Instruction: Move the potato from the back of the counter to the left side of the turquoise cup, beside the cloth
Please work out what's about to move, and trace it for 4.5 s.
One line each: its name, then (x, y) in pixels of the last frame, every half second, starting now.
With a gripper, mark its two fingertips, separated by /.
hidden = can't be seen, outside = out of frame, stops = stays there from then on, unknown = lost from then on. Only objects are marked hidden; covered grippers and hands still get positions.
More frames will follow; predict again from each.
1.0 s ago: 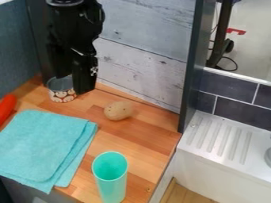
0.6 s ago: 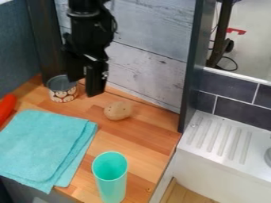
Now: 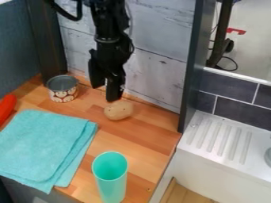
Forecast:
tan potato: (119, 111) (119, 111) (118, 110) (116, 107) (118, 116) (117, 127) (107, 138) (98, 150) (91, 156) (90, 156)
black robot gripper: (98, 86)/(113, 100) (105, 97)/(120, 110) (108, 103)/(123, 115) (108, 102)/(121, 113) (110, 111)/(124, 122) (110, 123)/(126, 134) (100, 134)/(117, 145) (91, 145)/(108, 156) (84, 152)/(103, 162) (81, 153)/(102, 163)

